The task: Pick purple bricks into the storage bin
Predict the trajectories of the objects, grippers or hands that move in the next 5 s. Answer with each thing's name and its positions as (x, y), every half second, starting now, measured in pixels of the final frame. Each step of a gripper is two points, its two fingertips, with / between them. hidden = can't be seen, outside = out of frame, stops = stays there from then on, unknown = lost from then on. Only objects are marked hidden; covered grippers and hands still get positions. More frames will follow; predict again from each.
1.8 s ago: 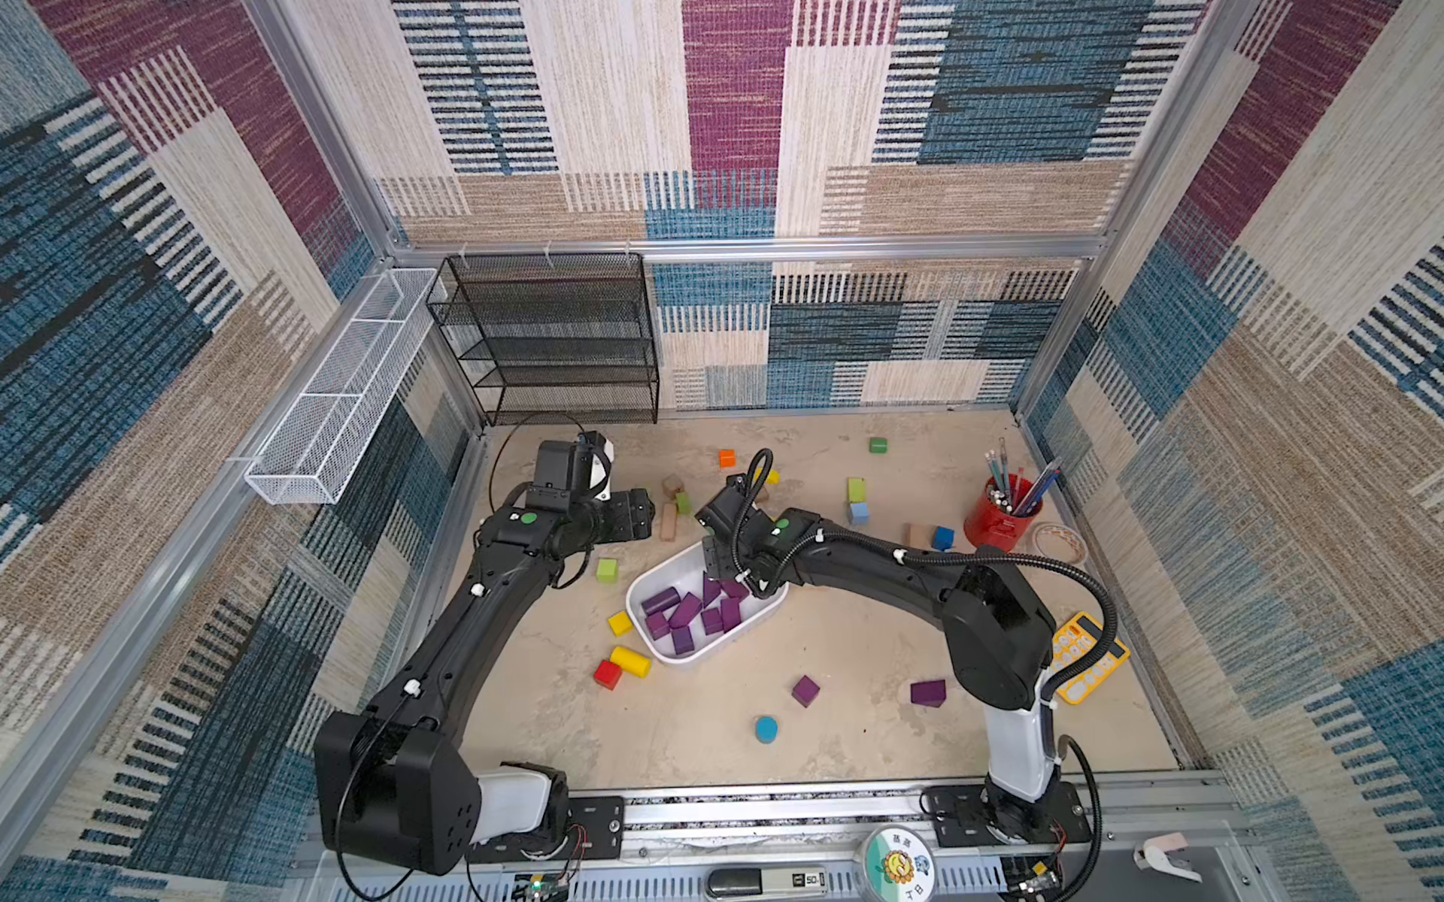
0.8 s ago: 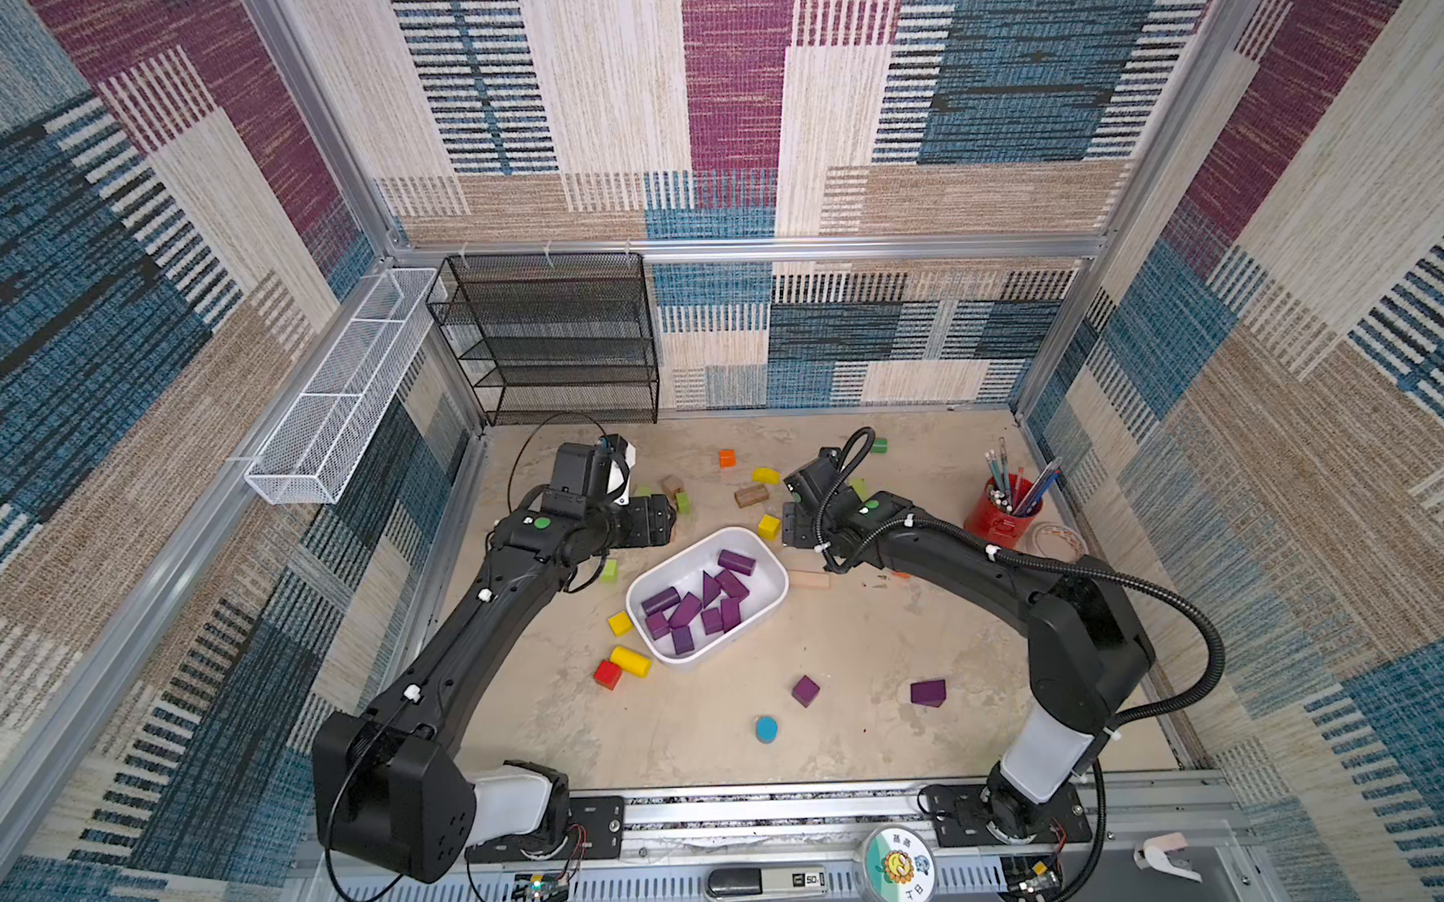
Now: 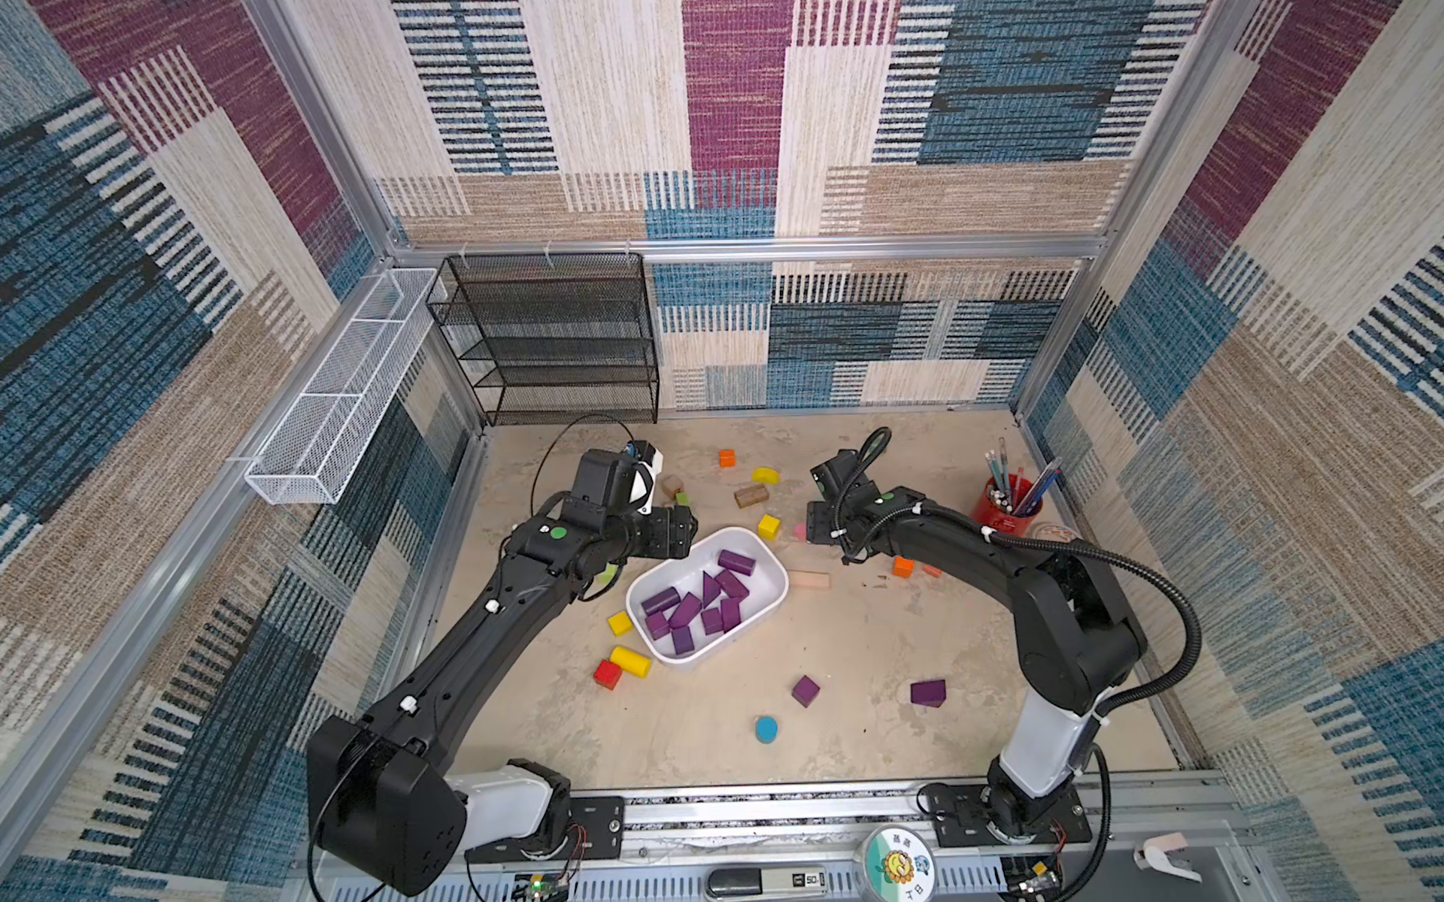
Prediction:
robot's right gripper: (815, 522)/(858, 524) (809, 536)/(849, 524) (814, 540)/(844, 529) (822, 538)/(846, 529) (825, 540)/(847, 531) (825, 538)/(844, 531) (829, 539)/(845, 533) (835, 542)/(852, 536) (837, 525)/(854, 520) (822, 511)/(840, 505) (782, 516)/(800, 508)

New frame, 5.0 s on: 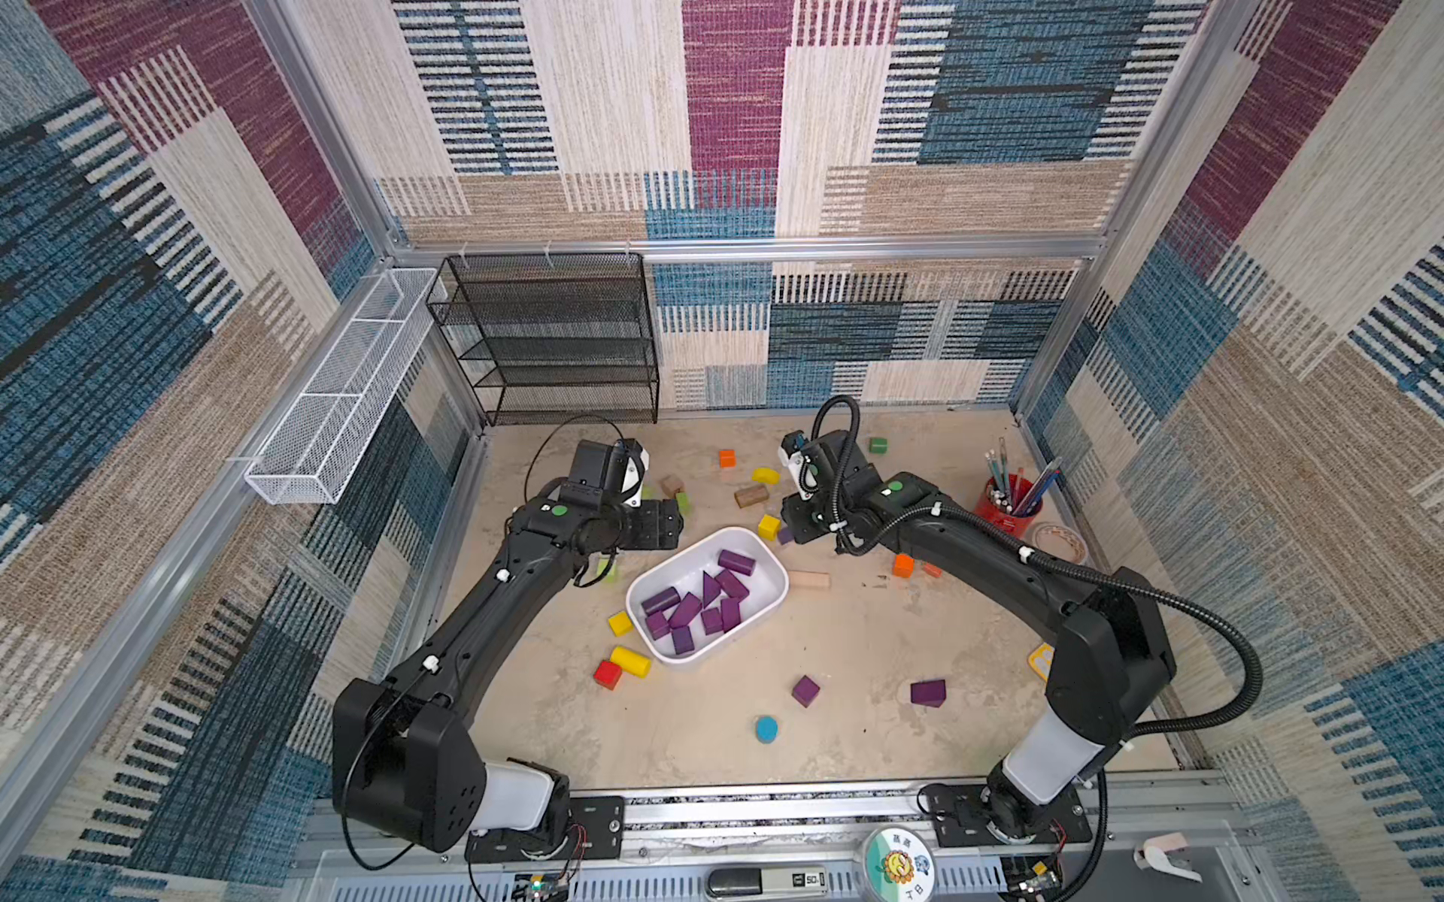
robot's right gripper: (782, 516)/(800, 508) (753, 534)/(772, 526) (794, 531)/(814, 526) (796, 544)/(816, 539) (791, 552)/(814, 547) (780, 552)/(806, 548) (793, 556)/(816, 552) (810, 550)/(830, 546) (806, 553)/(840, 549) (801, 540)/(834, 549) (809, 550)/(836, 560)

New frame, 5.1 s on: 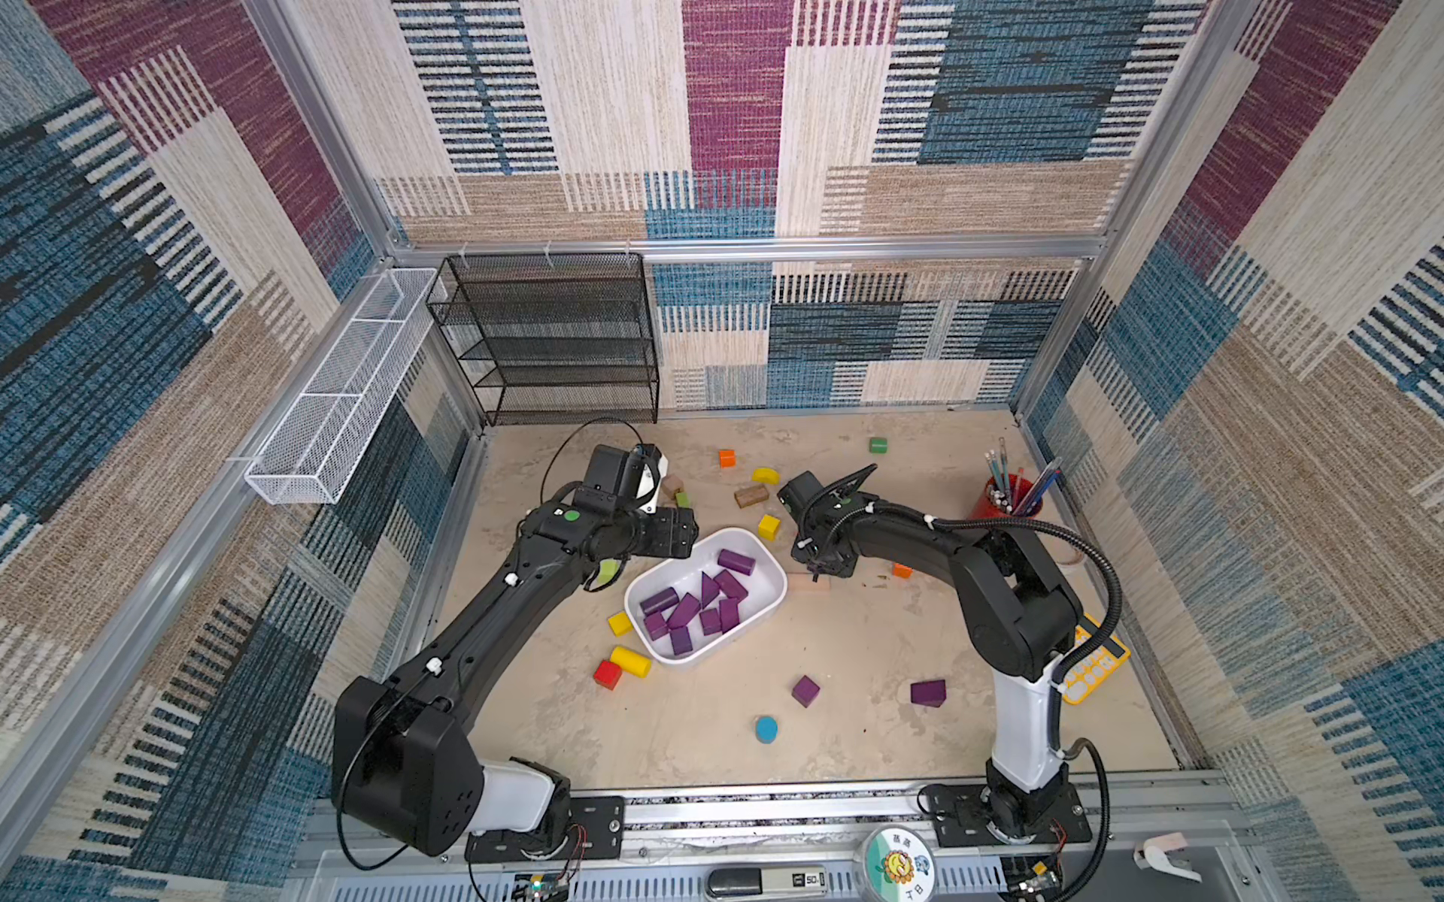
robot's right gripper: (810, 551)/(835, 561) (814, 556)/(833, 563) (819, 548)/(839, 554) (823, 526)/(844, 531) (791, 516)/(813, 521) (796, 534)/(820, 538) (809, 544)/(842, 550) (811, 556)/(839, 561) (816, 557)/(835, 561) (819, 545)/(836, 549) (794, 527)/(812, 530)

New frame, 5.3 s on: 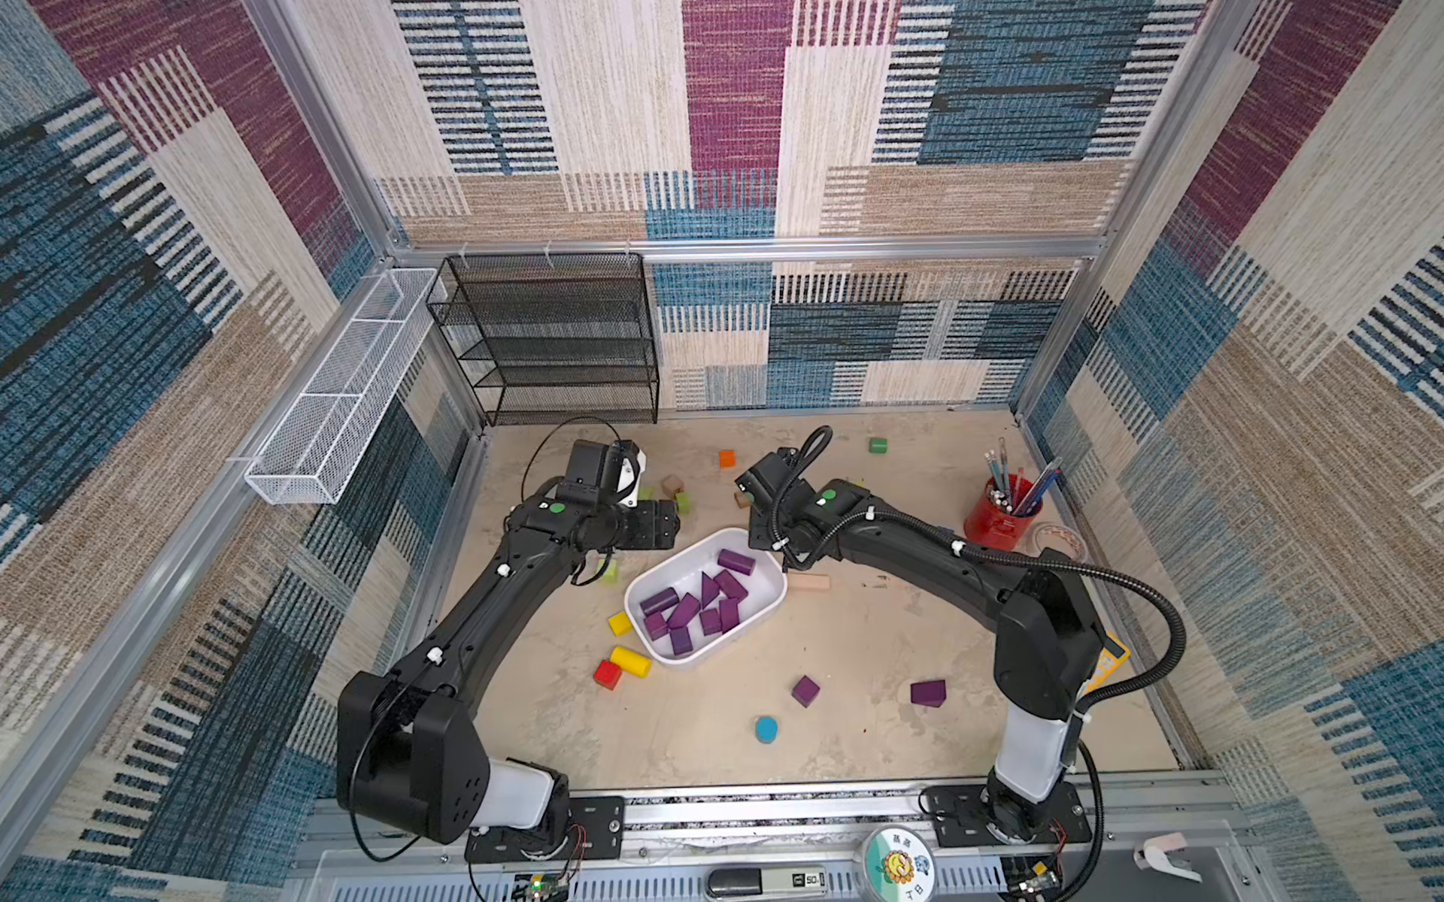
robot's left gripper: (630, 526)/(678, 525) (613, 524)/(662, 520) (612, 524)/(660, 519) (611, 523)/(662, 518) (611, 524)/(665, 517) (629, 528)/(683, 524) (671, 540)/(724, 546) (701, 553)/(754, 566) (726, 568)/(778, 588) (721, 563)/(774, 585) (697, 547)/(751, 567)
robot's right gripper: (763, 527)/(782, 529) (723, 554)/(741, 553) (717, 565)/(735, 564) (711, 562)/(742, 560) (732, 529)/(767, 528) (814, 519)/(851, 525) (847, 546)/(884, 554) (861, 568)/(898, 577) (871, 595)/(910, 605) (868, 618)/(905, 629) (821, 650)/(858, 645)

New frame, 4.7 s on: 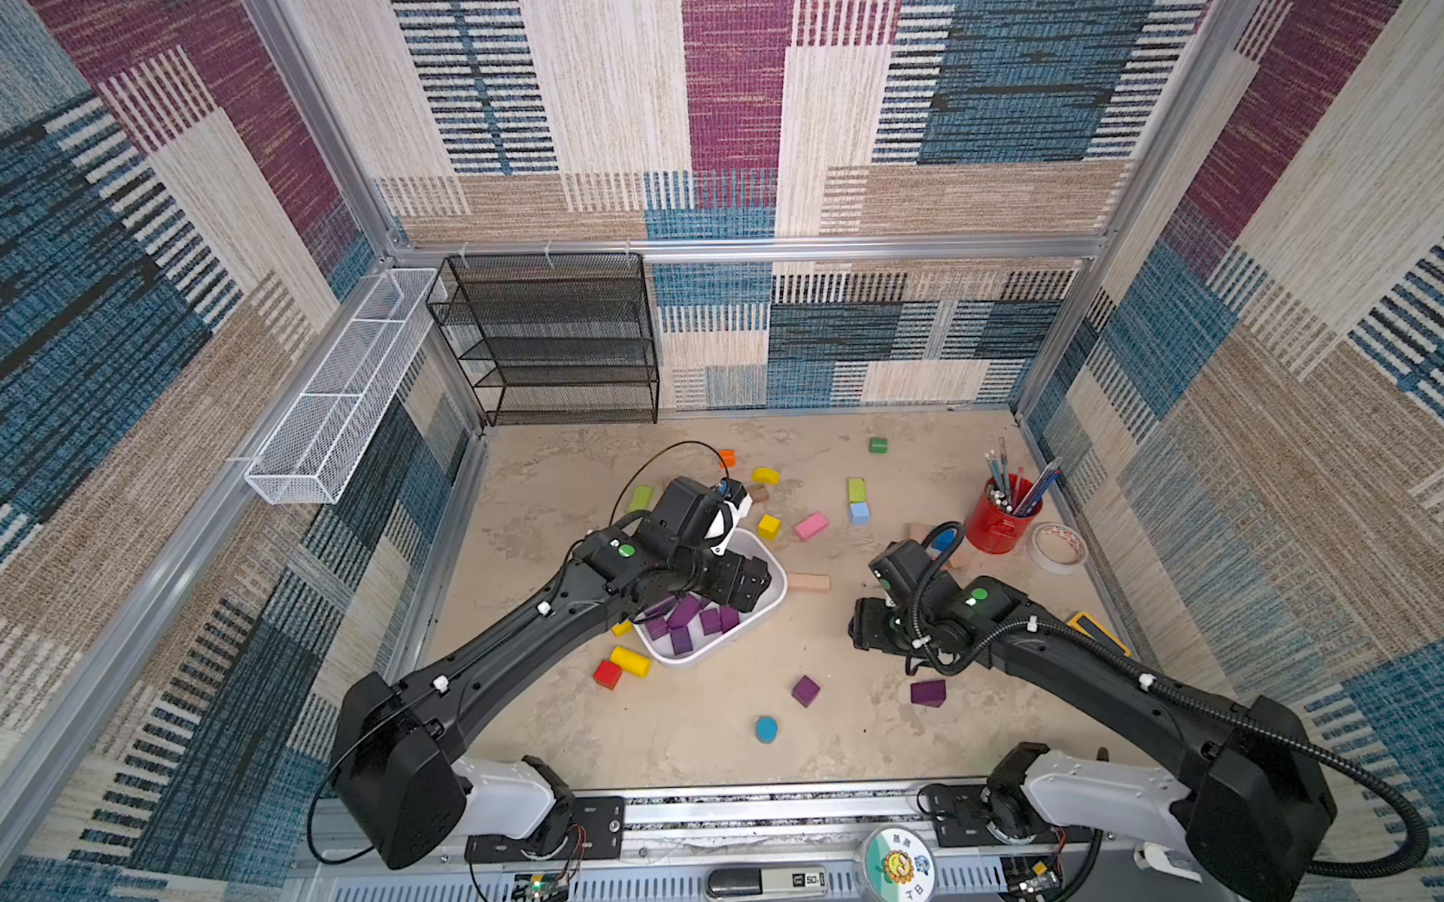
robot's left gripper: (714, 558)/(767, 581) (685, 542)/(740, 558) (669, 536)/(724, 547) (669, 536)/(723, 547) (668, 537)/(723, 548) (667, 536)/(722, 547) (667, 536)/(722, 547) (661, 534)/(715, 543) (649, 530)/(704, 535) (632, 524)/(687, 524) (606, 521)/(660, 511)
robot's right gripper: (850, 630)/(888, 636) (812, 651)/(846, 641) (794, 669)/(826, 650) (788, 694)/(819, 670) (780, 697)/(809, 674) (793, 697)/(818, 677) (798, 697)/(816, 682) (793, 679)/(808, 667) (773, 648)/(788, 636) (733, 609)/(748, 597) (711, 582)/(726, 572)

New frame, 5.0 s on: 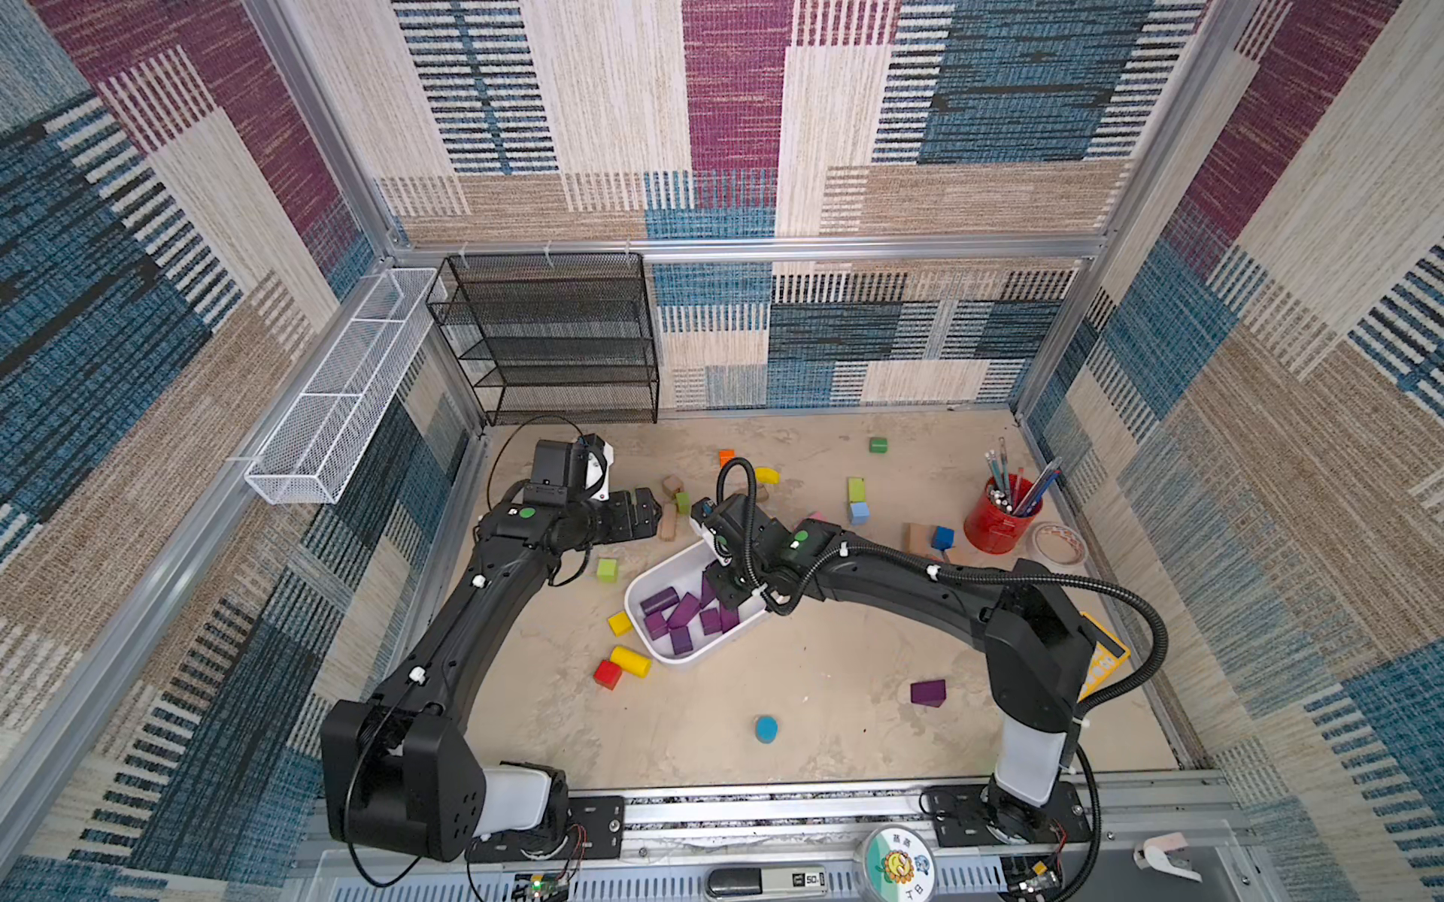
robot's left gripper: (606, 521)/(660, 511) (594, 521)/(646, 506) (592, 521)/(642, 504) (592, 521)/(642, 504) (592, 519)/(642, 502) (592, 519)/(641, 502) (594, 517)/(642, 500) (605, 516)/(654, 502) (645, 525)/(694, 519) (700, 548)/(751, 564) (757, 596)/(797, 640)
robot's right gripper: (711, 582)/(726, 572) (689, 571)/(704, 562) (682, 579)/(696, 571) (683, 582)/(697, 573) (680, 582)/(696, 573) (685, 568)/(707, 556) (725, 574)/(750, 563) (773, 589)/(802, 582) (809, 600)/(842, 600) (854, 545)/(887, 556) (846, 469)/(880, 476)

